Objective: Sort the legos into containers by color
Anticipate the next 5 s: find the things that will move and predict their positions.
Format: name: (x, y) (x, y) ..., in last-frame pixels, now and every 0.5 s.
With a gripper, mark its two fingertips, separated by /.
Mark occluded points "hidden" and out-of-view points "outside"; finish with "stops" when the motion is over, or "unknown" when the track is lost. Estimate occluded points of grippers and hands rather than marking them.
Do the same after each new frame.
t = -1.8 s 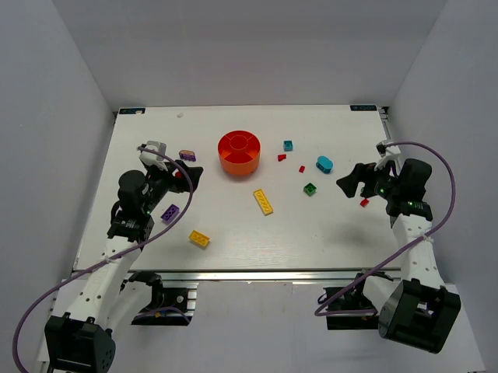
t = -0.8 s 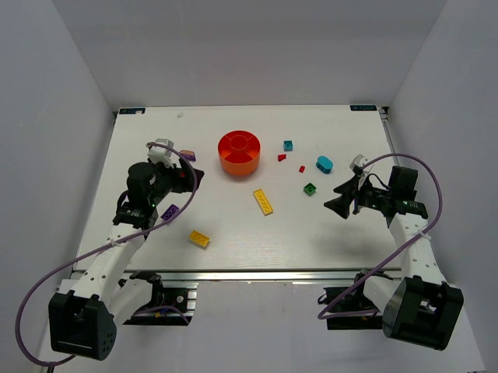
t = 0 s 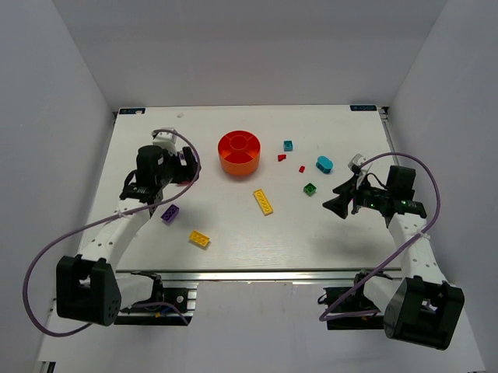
purple lego with tan top: (188, 155) (188, 155) (188, 155) (188, 155) (188, 155) (200, 138) (215, 134) (222, 135) (223, 137) (225, 145) (226, 150)
robot's left gripper: (177, 166)/(200, 166) (177, 152)/(198, 149) (183, 159)/(197, 151) (182, 160)/(194, 150) (184, 157)/(189, 153) (197, 144)/(203, 141) (214, 135)/(219, 136) (220, 137)/(225, 138) (222, 139)/(227, 140) (220, 140)/(230, 140) (201, 140)/(201, 140)
robot's right gripper: (323, 203)/(332, 190) (320, 203)/(330, 189) (317, 205)/(326, 190) (316, 206)/(325, 190) (317, 205)/(326, 190) (317, 205)/(326, 191) (317, 205)/(326, 191) (317, 205)/(326, 191) (317, 205)/(326, 191) (317, 205)/(326, 191) (318, 204)/(323, 194)

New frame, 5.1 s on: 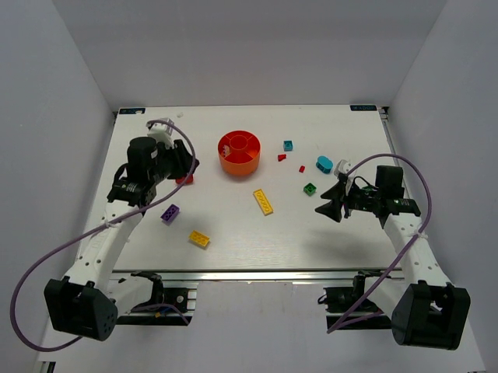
purple rectangular lego brick: (170, 213) (170, 213) (170, 213) (170, 213) (170, 213) (171, 214) (184, 198) (214, 159) (228, 137) (224, 135) (224, 144)
robot's left gripper: (186, 161)/(198, 161) (166, 193)/(188, 190) (163, 207)/(183, 209) (166, 206)/(183, 209) (167, 206)/(182, 209) (170, 208)/(180, 210) (178, 195)/(187, 196) (215, 144)/(222, 145) (233, 127)/(238, 128) (223, 123)/(226, 125) (224, 134)/(227, 134)

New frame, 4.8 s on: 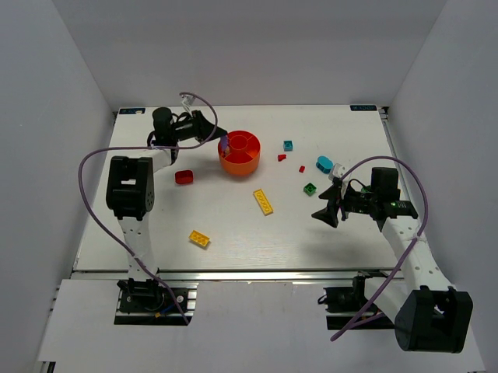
long yellow lego plate: (263, 202) (263, 202) (263, 202) (263, 202) (263, 202) (263, 202) (263, 202) (264, 201) (269, 199) (256, 171) (238, 151)
robot's left gripper: (224, 131)/(227, 132) (223, 134)/(228, 135) (221, 124)/(224, 124) (189, 139)/(203, 142) (170, 179)/(192, 178) (161, 180)/(184, 177) (160, 180)/(184, 178) (160, 180)/(184, 178) (165, 181)/(187, 178) (175, 198)/(192, 189) (179, 216)/(194, 204)
robot's right gripper: (311, 214)/(318, 196) (311, 214)/(318, 196) (311, 214)/(318, 196) (305, 207)/(312, 189) (275, 208)/(286, 191) (255, 201)/(272, 188) (254, 200)/(270, 190) (257, 197)/(267, 192) (260, 198)/(266, 193) (245, 172)/(247, 163) (226, 154)/(226, 145)

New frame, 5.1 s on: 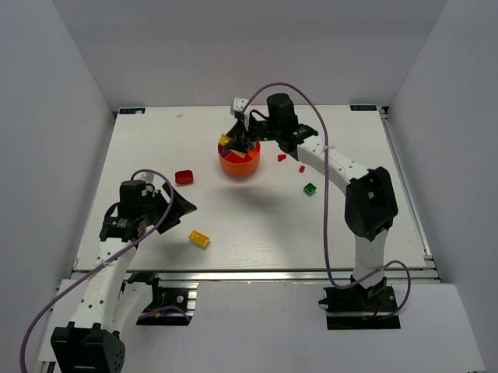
long yellow lego plate: (233, 145) (234, 128) (232, 130) (233, 132) (238, 141) stops
short yellow lego brick: (199, 239) (199, 239) (199, 239) (199, 239) (199, 239) (199, 239) (199, 239) (200, 238) (205, 227) (216, 170) (234, 132)
robot's left gripper: (180, 220)/(195, 207) (180, 224)/(195, 211) (180, 226)/(195, 212) (181, 228)/(195, 214) (183, 233)/(196, 220) (185, 239)/(198, 224) (185, 241)/(201, 223) (188, 241)/(205, 227) (198, 237)/(206, 230) (211, 166)/(219, 162) (230, 122)/(238, 122)
robot's right gripper: (224, 146)/(225, 137) (226, 125)/(229, 119) (225, 125)/(228, 119) (226, 127)/(229, 121) (225, 130)/(231, 119) (253, 133)/(258, 122) (271, 172)/(276, 161) (290, 177)/(296, 163) (299, 173)/(307, 161) (312, 165)/(312, 165) (316, 164)/(316, 164)

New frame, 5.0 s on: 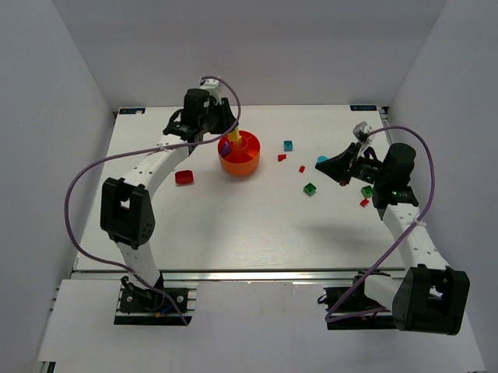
short yellow lego brick: (233, 132) (239, 134) (238, 137) (238, 140) stops
robot's left gripper: (229, 123)/(237, 123) (234, 118)/(243, 119) (233, 125)/(242, 126) (231, 128)/(244, 128) (230, 128)/(245, 129) (201, 141)/(224, 145) (194, 165)/(219, 172) stops
robot's right gripper: (316, 164)/(316, 164) (315, 166)/(315, 166) (316, 166)/(316, 166) (317, 166)/(317, 166) (317, 168)/(319, 166) (315, 168)/(317, 165) (309, 168)/(321, 161) (311, 176)/(321, 170) (302, 196)/(314, 187) (305, 192)/(312, 187) (305, 191)/(311, 186)

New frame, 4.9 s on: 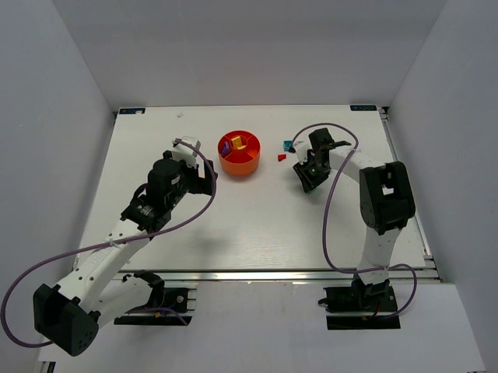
robot's left gripper: (191, 167)/(216, 173) (193, 166)/(218, 173) (193, 173)/(218, 178) (181, 184)/(207, 188) (180, 184)/(206, 189) (180, 184)/(206, 188) (187, 185)/(206, 189) (207, 189)/(224, 198) (204, 189)/(222, 200) stops
robot's right gripper: (305, 191)/(311, 186) (282, 170)/(286, 164) (249, 147)/(255, 142) (237, 150)/(243, 146) (237, 154)/(244, 151) (233, 158)/(247, 153) (236, 152)/(242, 149) (279, 161)/(288, 152) (333, 181)/(347, 175) (349, 195)/(369, 190) (358, 191)/(377, 186)

